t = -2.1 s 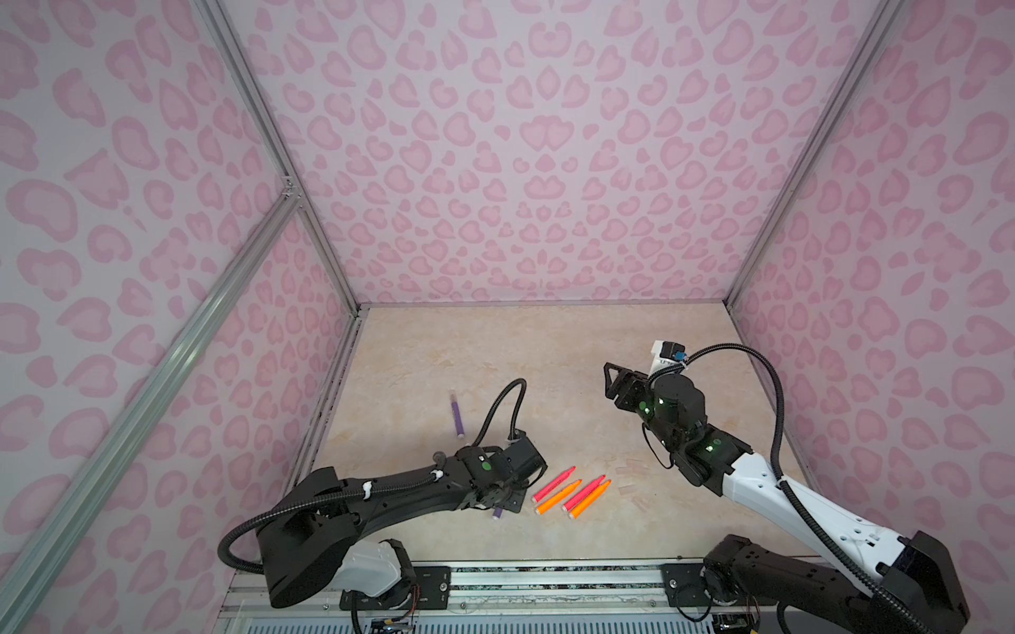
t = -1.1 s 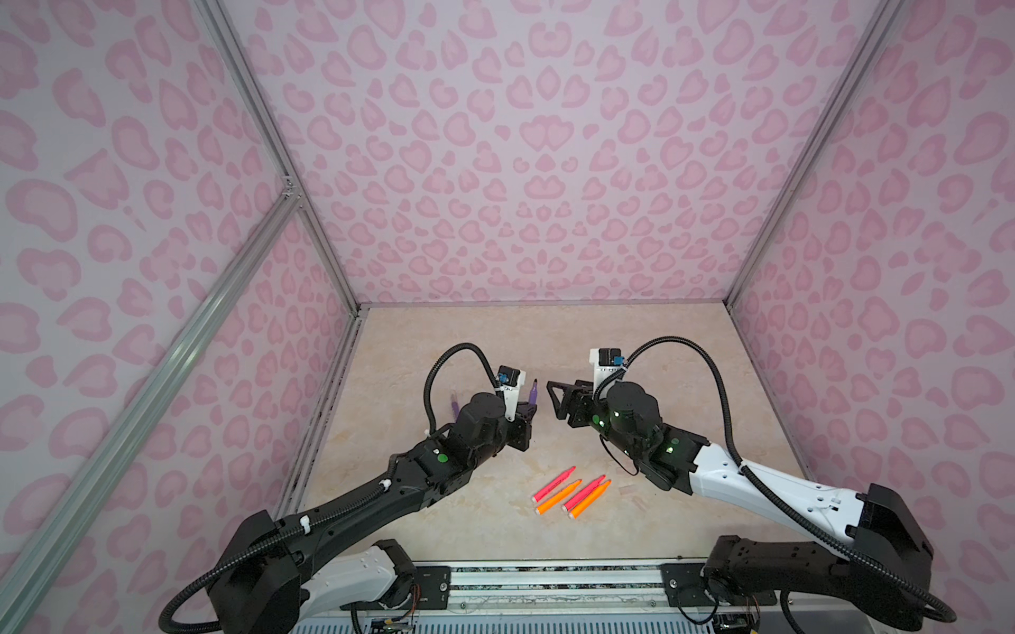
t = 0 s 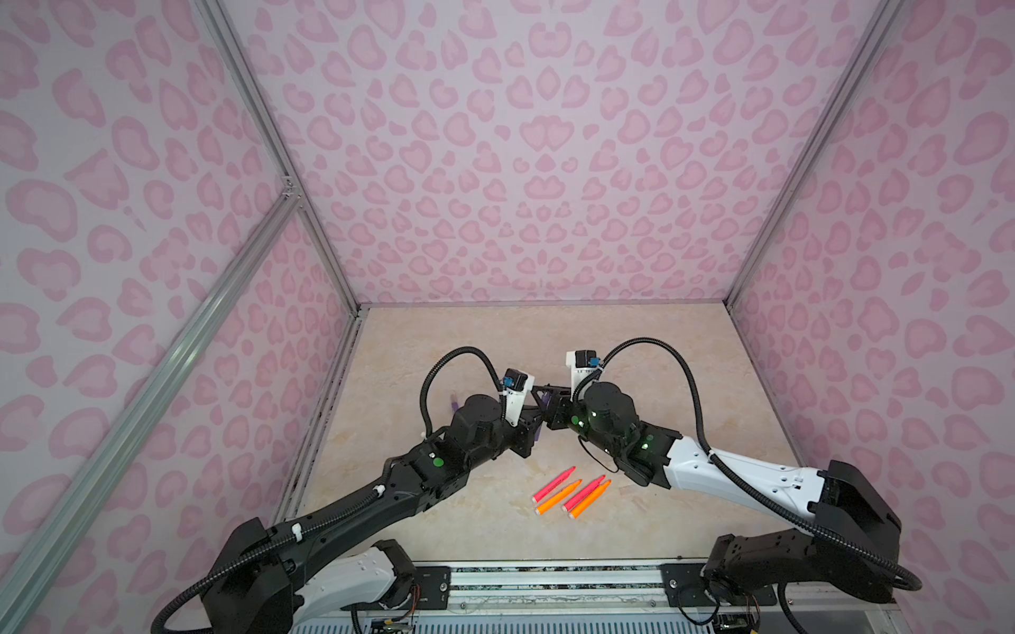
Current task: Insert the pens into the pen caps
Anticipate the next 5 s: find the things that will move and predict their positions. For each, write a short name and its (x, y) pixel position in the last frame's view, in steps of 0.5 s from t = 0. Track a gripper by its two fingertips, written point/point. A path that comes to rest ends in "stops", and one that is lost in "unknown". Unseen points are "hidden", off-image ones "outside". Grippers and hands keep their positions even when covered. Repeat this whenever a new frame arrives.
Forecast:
purple pen: (541, 415) (541, 414) (541, 414) (534, 408) (509, 397) (483, 391) (481, 390) (470, 390) stops
robot's left gripper: (542, 411)/(546, 413) (543, 411)/(547, 413) (543, 412)/(552, 418) (542, 413)/(546, 416) (509, 397)/(513, 398) (486, 395)/(490, 395) (486, 394)/(491, 394) (472, 391)/(477, 391) stops
robot's right gripper: (532, 389)/(542, 389) (535, 391)/(538, 391) (535, 392)/(538, 392) (529, 392)/(533, 392) (543, 374)/(564, 377) (582, 412)/(600, 420) (607, 474)/(621, 479) (618, 508)/(631, 510) (626, 507)/(643, 511) (636, 494)/(653, 500) (640, 495)/(652, 499)

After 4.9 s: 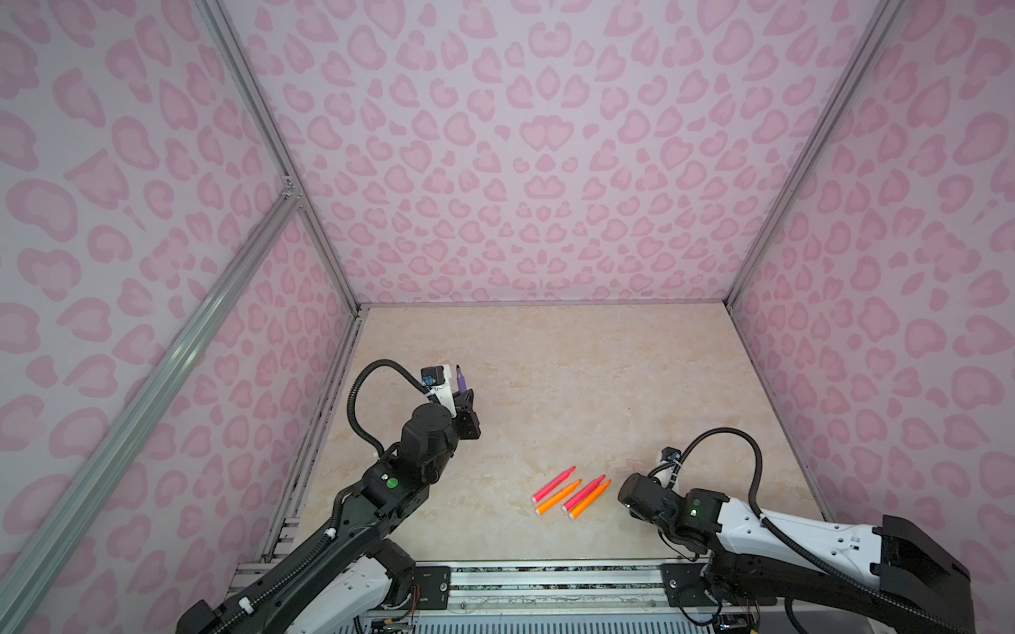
purple pen: (463, 390) (464, 390) (464, 390) (471, 391) (496, 395) (532, 407) (547, 417) stops
robot's left gripper: (465, 391)/(470, 391) (465, 391)/(470, 391) (466, 391)/(471, 391) (473, 394)/(478, 394) (486, 384)/(491, 384) (539, 412)/(544, 415) (547, 419)/(552, 422) (554, 424)/(559, 427) stops
robot's right gripper: (639, 495)/(653, 499) (637, 495)/(648, 498) (637, 493)/(639, 493) (636, 455)/(638, 456) (618, 384)/(620, 385) (638, 356)/(639, 358) (602, 350)/(604, 351) (591, 359)/(593, 360) (572, 370)/(573, 370) (571, 376)/(572, 376) (565, 377)/(566, 377)

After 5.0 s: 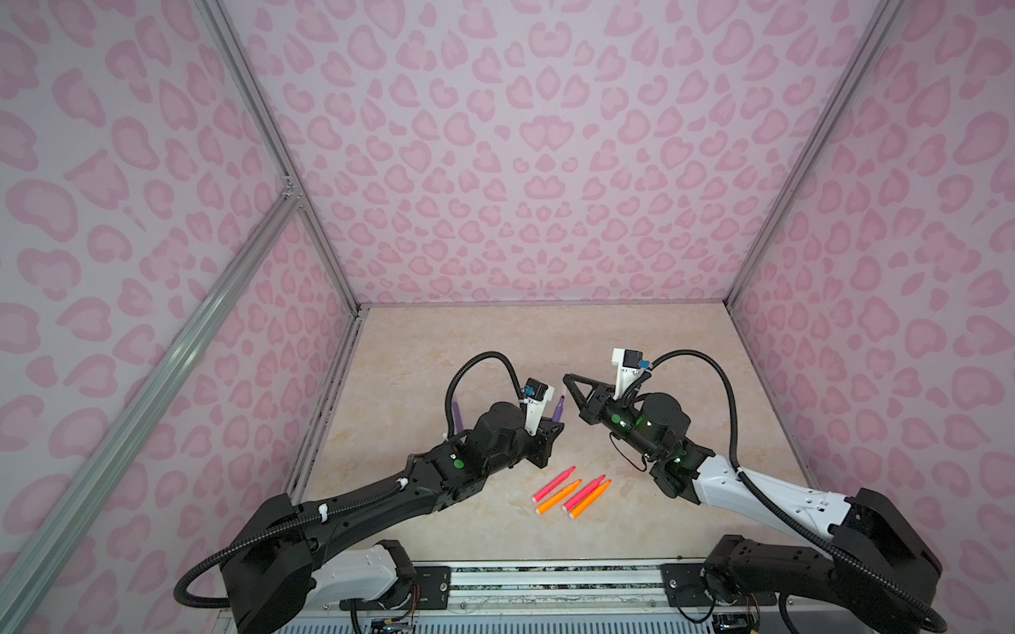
purple pen: (553, 420) (547, 422) (536, 423) (536, 425) (548, 418) (548, 414) (538, 411) (526, 407) (513, 403) stops
robot's left gripper: (557, 423)/(562, 425) (552, 421)/(556, 423) (541, 422)/(545, 424) (542, 420)/(546, 423) (552, 419)/(556, 422) (553, 418)/(557, 420) (550, 419)/(554, 422) (545, 414)/(550, 416) (512, 410)/(516, 411) stops
robot's right gripper: (565, 377)/(566, 377) (557, 383)/(558, 383) (545, 385)/(546, 384) (544, 386)/(552, 383) (542, 377)/(553, 374) (540, 377)/(547, 376) (556, 378)/(559, 378) (565, 366)/(569, 366) (581, 411)/(585, 412) (584, 441)/(596, 443) (586, 437)/(600, 438)

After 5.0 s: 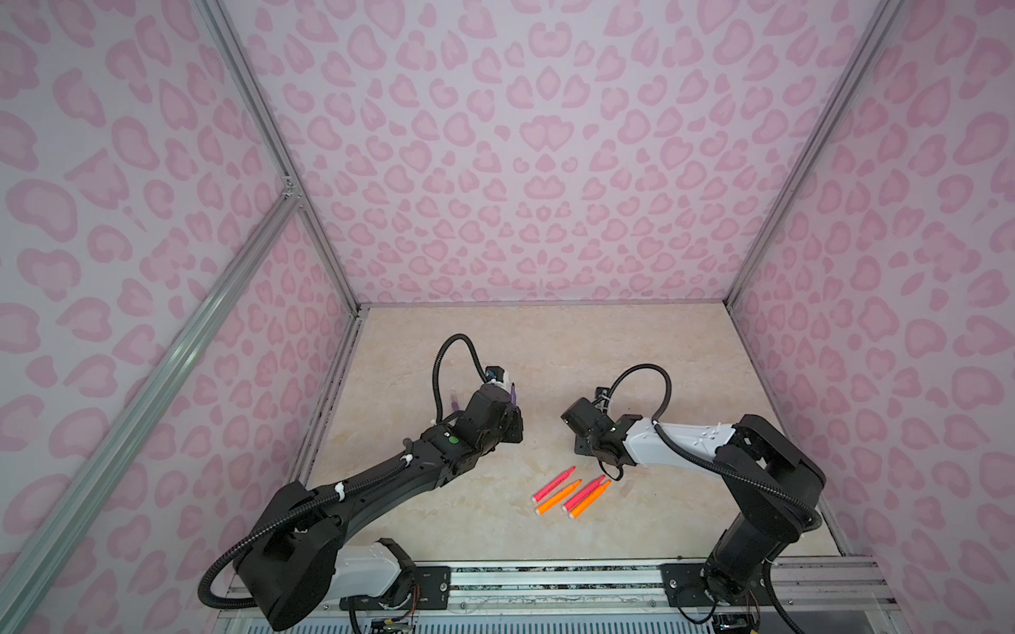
purple pen: (514, 401) (518, 404) (522, 407) (538, 414) (556, 422) (558, 422) (553, 417) (550, 414) (547, 416) (541, 419) (538, 422)
translucent pen cap: hidden hidden hidden hidden (580, 357) (575, 361) (565, 369) (557, 375) (552, 378) (546, 383) (538, 388)
robot's left gripper: (514, 412)/(519, 413) (517, 413)/(521, 413) (522, 414)/(527, 414) (542, 419)/(547, 420) (565, 432)/(569, 434) (562, 425)/(566, 427) (557, 420)/(561, 422) (555, 419)/(559, 421) (551, 418)/(555, 420) (547, 419)/(551, 421) (543, 419)/(547, 421)
robot's right gripper: (586, 437)/(600, 438) (587, 436)/(596, 437) (596, 429)/(599, 429) (592, 367)/(595, 369) (590, 357)/(593, 358) (567, 362)/(568, 363) (562, 370)/(564, 370) (560, 372)/(561, 372) (554, 375)/(555, 375) (545, 383)/(547, 382) (540, 384)/(543, 384)

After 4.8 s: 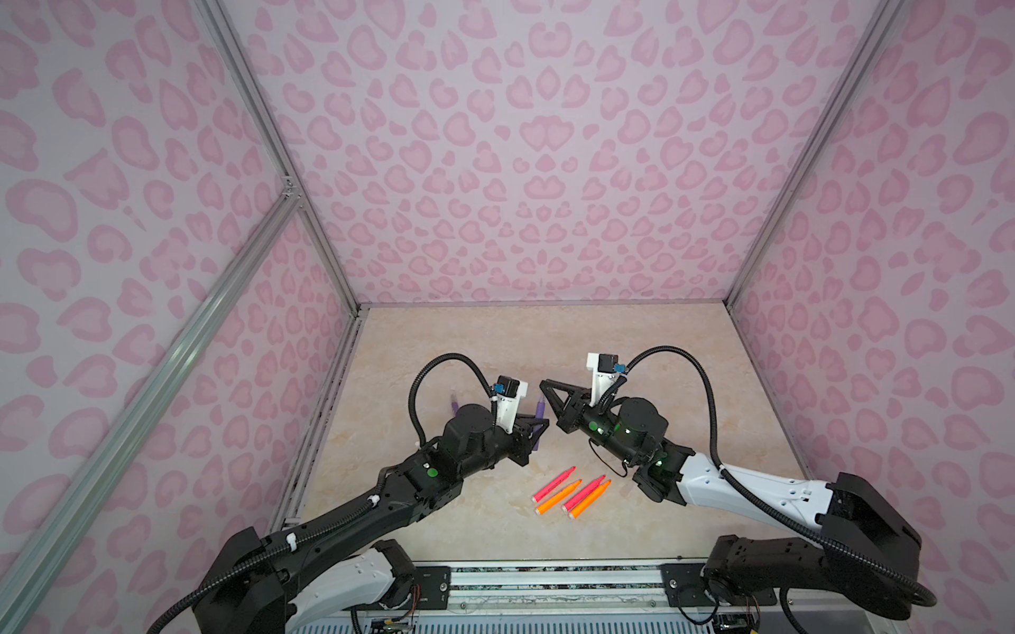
purple pen: (538, 422) (538, 422) (545, 419) (546, 417) (539, 418) (526, 422) (512, 430) (504, 434) (496, 436) (486, 408) (478, 418)
translucent pen cap: (541, 387) (534, 390) (543, 380) (544, 380) (538, 380) (526, 384) (513, 390) (506, 395) (498, 395) (486, 380) hidden
robot's left gripper: (544, 420)/(548, 422) (544, 419)/(548, 422) (551, 420)/(556, 422) (551, 420)/(555, 423) (544, 419)/(548, 421) (529, 419)/(534, 421) (514, 424)/(518, 426) (506, 428)/(510, 429) (499, 426)/(503, 428) (499, 418)/(504, 419) (473, 411)/(478, 410)
robot's right gripper: (542, 384)/(544, 384) (534, 386)/(545, 384) (546, 377)/(556, 377) (544, 378)/(547, 378) (538, 379)/(541, 379) (523, 381)/(526, 381) (509, 389)/(512, 389) (501, 395)/(504, 395) (495, 395)/(497, 395) (506, 396)/(513, 396) (575, 381)/(594, 386)

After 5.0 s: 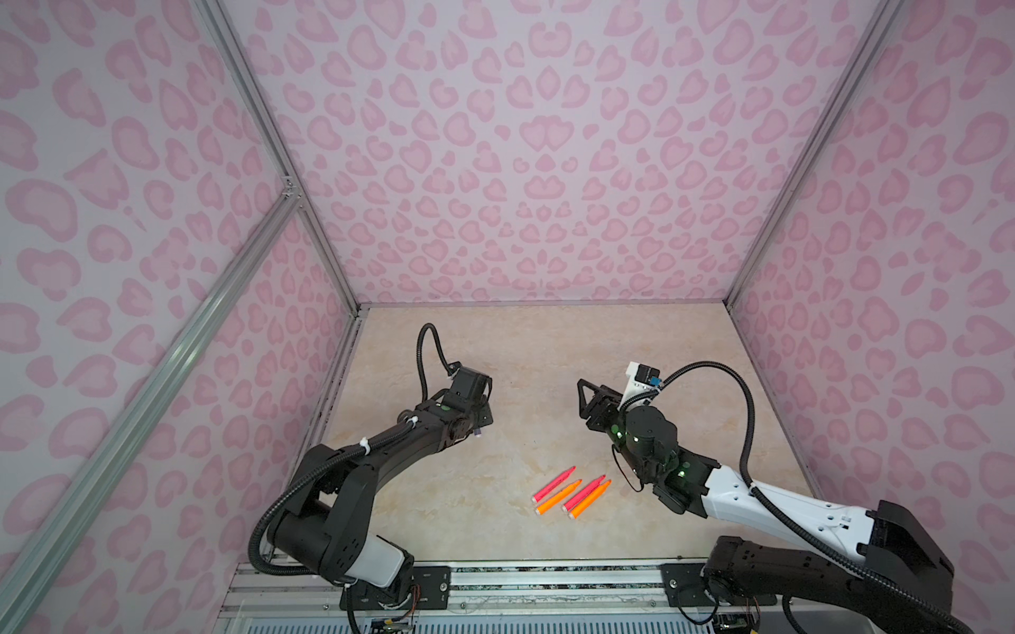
robot's left gripper: (473, 412)/(478, 411) (462, 417)/(466, 416) (466, 417)/(470, 416) (461, 417)/(475, 413) (502, 418)/(520, 420) (535, 453)/(553, 461) (542, 466)/(559, 478) (544, 469)/(561, 482) stops
robot's right gripper: (580, 381)/(599, 387) (618, 394)/(636, 404) (589, 373)/(610, 381) (596, 372)/(618, 379) (616, 360)/(637, 368) (660, 362)/(684, 372) (683, 368)/(709, 381) stops

